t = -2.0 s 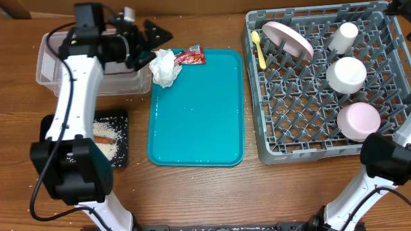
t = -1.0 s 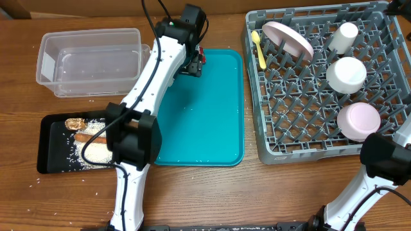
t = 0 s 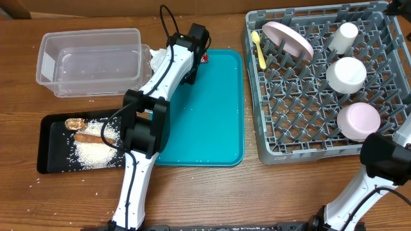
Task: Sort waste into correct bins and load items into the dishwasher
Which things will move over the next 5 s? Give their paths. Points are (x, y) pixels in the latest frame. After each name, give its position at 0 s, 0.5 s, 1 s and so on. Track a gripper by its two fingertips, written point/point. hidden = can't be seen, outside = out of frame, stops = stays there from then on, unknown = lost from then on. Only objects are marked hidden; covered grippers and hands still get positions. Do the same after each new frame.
crumpled white napkin: (165, 65) (165, 65) (166, 65) hidden (88, 69) (96, 73) stops
red snack wrapper: (194, 56) (197, 58) (201, 60) (201, 60) (201, 60) (201, 60) (201, 60) (201, 60) (198, 55) (195, 47) hidden
robot's left gripper: (173, 79)/(173, 79) (178, 79)/(178, 79) (176, 62)/(176, 62) (103, 42)/(103, 42) (81, 70)/(104, 48) (144, 34)/(175, 26) (187, 51)/(213, 61) (185, 68)/(201, 75) (187, 70)/(187, 70) (162, 48)/(162, 48) (96, 56)/(97, 54)

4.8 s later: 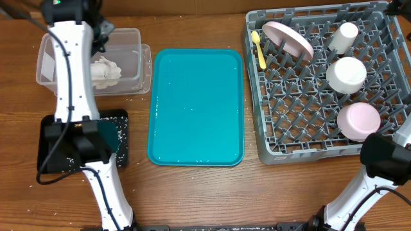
robot's left gripper: (97, 45)/(98, 45) (103, 69)/(111, 52) (79, 61)/(95, 41) (55, 131)/(81, 94) (63, 125)/(81, 88) (71, 122)/(90, 89) stops
robot's right gripper: (399, 2)/outside (399, 2)/outside (399, 2)/outside (399, 2)/outside (399, 2)/outside outside outside (374, 80)/outside (325, 110)/(358, 114) (322, 121)/(354, 124) (312, 125)/(342, 131)

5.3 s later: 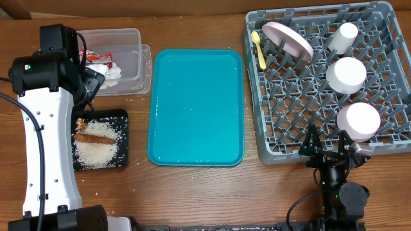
robot's left gripper: (71, 122)/(90, 89) (71, 122)/(90, 89) (99, 96)/(128, 75) (119, 129)/(149, 119) (118, 132)/(150, 131) (117, 138)/(150, 136) (113, 137)/(146, 135) stops

